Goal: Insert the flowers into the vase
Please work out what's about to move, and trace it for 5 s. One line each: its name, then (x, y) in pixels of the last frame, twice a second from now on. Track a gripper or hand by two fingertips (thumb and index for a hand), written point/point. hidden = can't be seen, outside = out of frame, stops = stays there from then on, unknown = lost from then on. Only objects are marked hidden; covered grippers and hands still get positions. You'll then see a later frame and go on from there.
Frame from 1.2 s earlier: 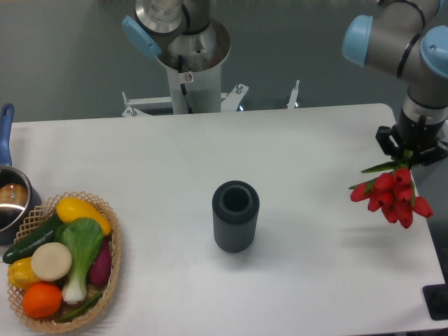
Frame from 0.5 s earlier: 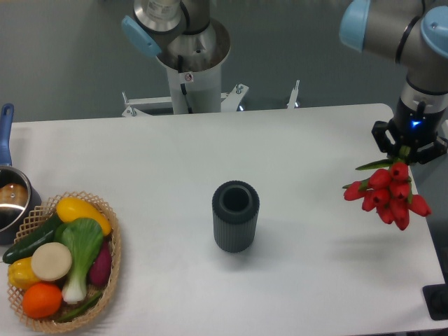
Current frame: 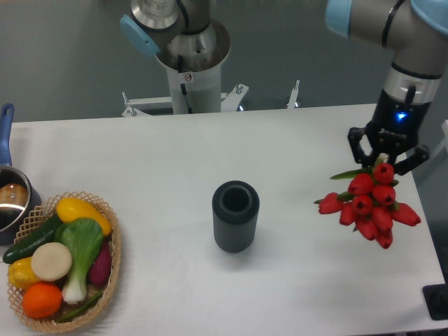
red tulip bouquet: (370, 199) (335, 200) (298, 171) (285, 161) (268, 162) (253, 171) (245, 183) (238, 195) (230, 194) (225, 190) (223, 187)
yellow banana: hidden hidden hidden hidden hidden hidden hidden hidden hidden (232, 324) (277, 288)
gripper: (372, 185)/(372, 185) (324, 200)/(324, 200) (283, 185)/(283, 185) (270, 178)/(270, 178) (256, 177)/(256, 177) (246, 184)/(246, 184) (242, 192)/(242, 192) (239, 203)/(234, 199) (243, 208)/(219, 188) (270, 200)/(234, 175) (316, 176)/(276, 158)

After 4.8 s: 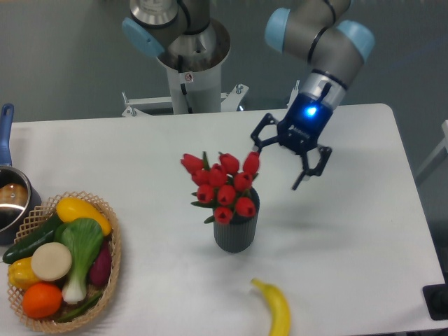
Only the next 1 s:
red tulip bouquet: (223, 189) (222, 184) (215, 185)
yellow banana: (277, 311) (277, 260) (260, 244)
human hand: outside (254, 272)/(281, 272) (243, 269)/(267, 259)
gripper: (294, 187)/(255, 165) (353, 161)/(310, 150) (396, 149)/(355, 140)

